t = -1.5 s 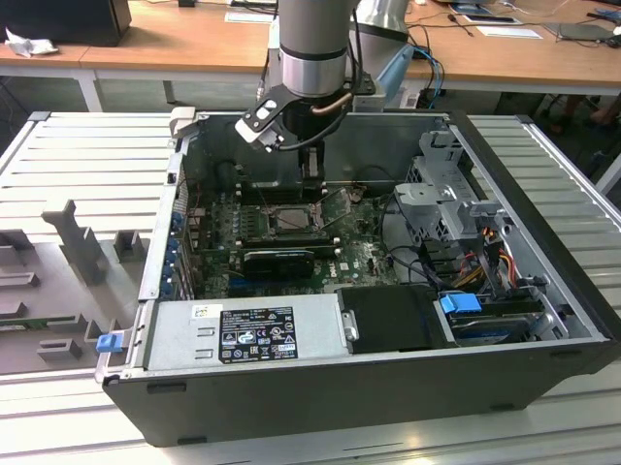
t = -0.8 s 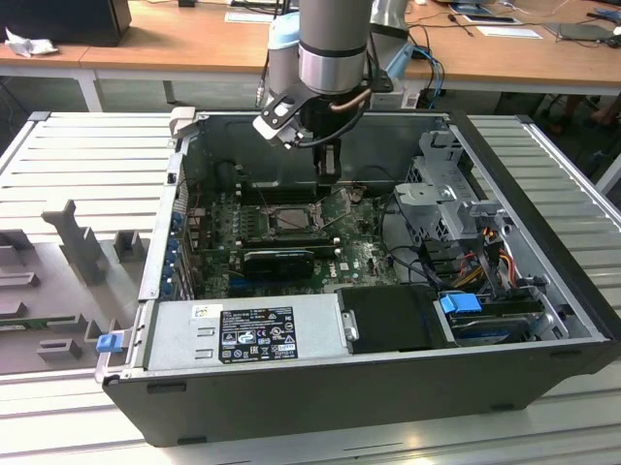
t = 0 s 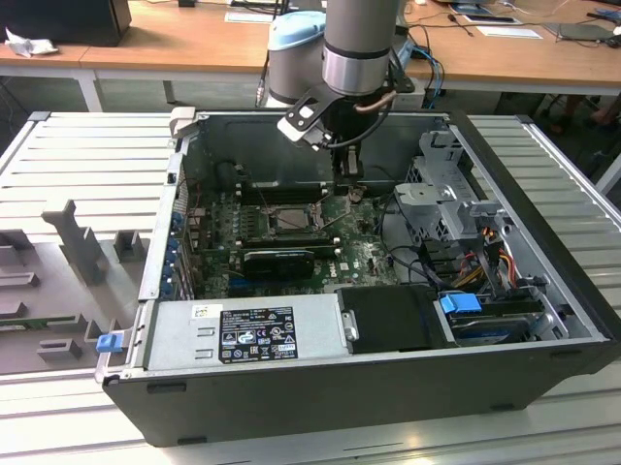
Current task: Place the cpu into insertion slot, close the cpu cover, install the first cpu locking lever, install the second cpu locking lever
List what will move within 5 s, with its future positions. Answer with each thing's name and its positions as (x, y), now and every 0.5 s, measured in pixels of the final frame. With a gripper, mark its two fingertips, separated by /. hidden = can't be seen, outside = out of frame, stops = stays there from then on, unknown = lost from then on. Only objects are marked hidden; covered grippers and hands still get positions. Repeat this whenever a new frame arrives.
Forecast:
metal cpu cover: (333, 207) (333, 207) (333, 207) (333, 207) (332, 207) (331, 206) (329, 204) (322, 204) (316, 204) (310, 204) (303, 203)
gripper: (340, 197)/(340, 197) (350, 197)/(350, 197) (360, 198)/(360, 198) (360, 203)/(360, 202) (356, 203)/(356, 203) (354, 203)/(353, 203) (349, 203)/(349, 203) (344, 203)/(344, 203) (335, 203)/(335, 203) (329, 204)/(329, 204) (324, 206)/(324, 206)

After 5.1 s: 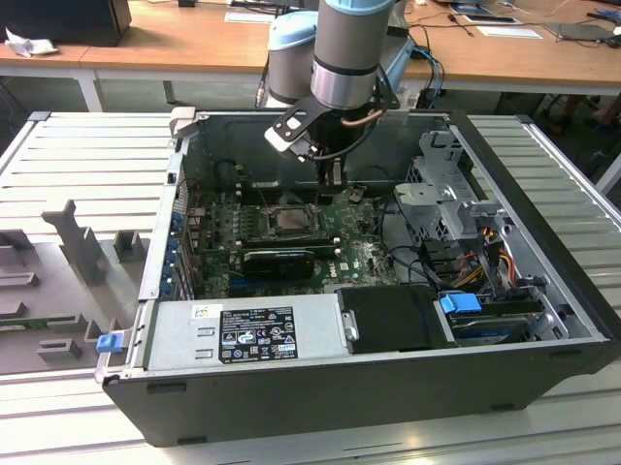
metal cpu cover: (302, 203) (297, 213) (294, 218) stops
gripper: (324, 206)/(324, 206) (321, 209)/(321, 209) (317, 213)/(317, 212) (313, 219)/(313, 218) (305, 219)/(305, 219) (300, 219)/(300, 219) (297, 219)/(297, 219) (294, 219)/(294, 219) (294, 217)/(294, 216) (294, 213)/(294, 213) (294, 211)/(294, 210)

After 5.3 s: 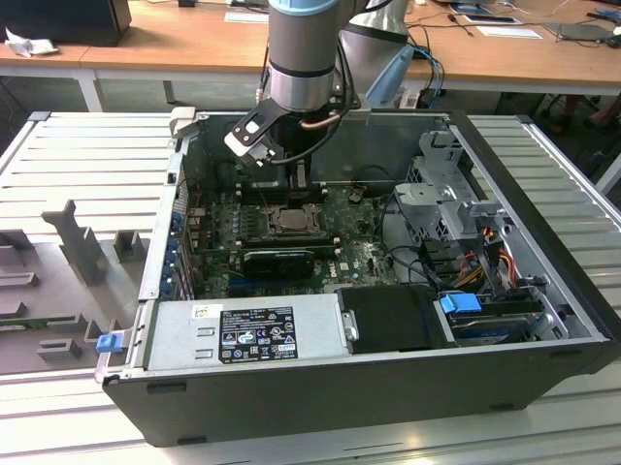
gripper: (295, 209)/(295, 209) (294, 203)/(294, 203) (294, 194)/(294, 194) stops

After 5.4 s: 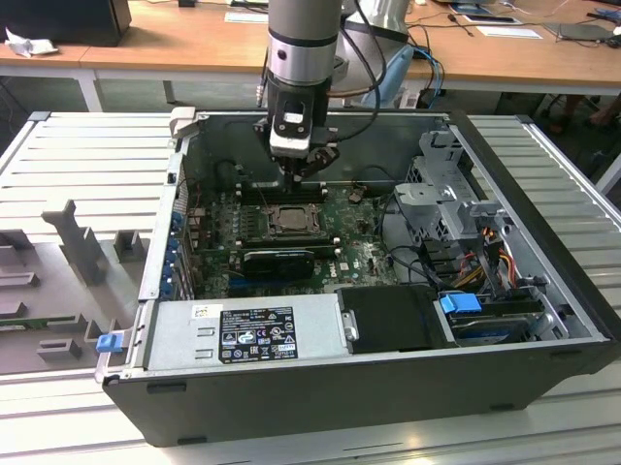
gripper: (292, 193)/(291, 193) (295, 193)/(295, 193) (297, 193)/(296, 193) (296, 193)/(296, 193) (296, 193)/(295, 193) (295, 193)/(295, 193) (295, 193)/(294, 193) (294, 193)/(294, 193) (288, 194)/(288, 194) (271, 195)/(271, 195) (263, 196)/(262, 196)

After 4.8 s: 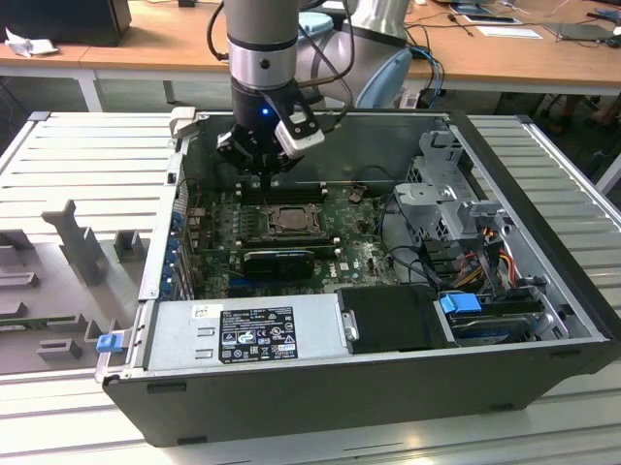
cpu locking lever: (260, 192) (260, 192) (260, 192) (260, 192) (260, 192) (260, 192) (261, 192) (265, 191) (277, 193) (288, 197) (288, 197)
gripper: (266, 195)/(266, 195) (258, 196)/(258, 196) (251, 196)/(251, 196) (247, 194)/(246, 194) (245, 191)/(244, 191) (244, 188)/(244, 188) (246, 184)/(246, 184) (257, 184)/(256, 184) (274, 184)/(273, 184) (279, 182)/(279, 182) (279, 183)/(279, 183)

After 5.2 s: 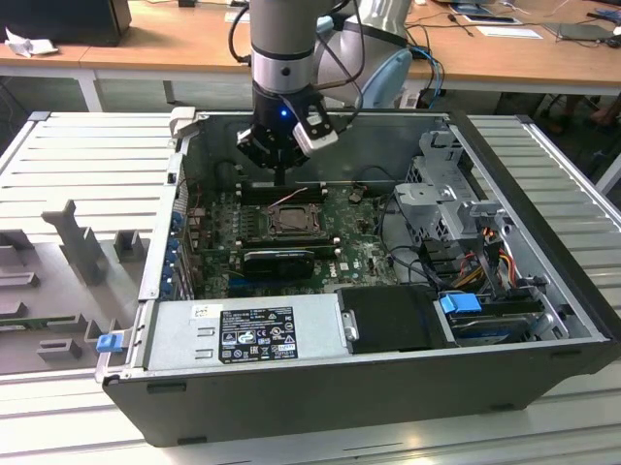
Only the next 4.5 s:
gripper: (279, 186)/(279, 186) (279, 189)/(279, 189) (282, 190)/(281, 190) (285, 192)/(285, 192) (288, 192)/(288, 192) (288, 193)/(288, 193) (290, 194)/(290, 194) stops

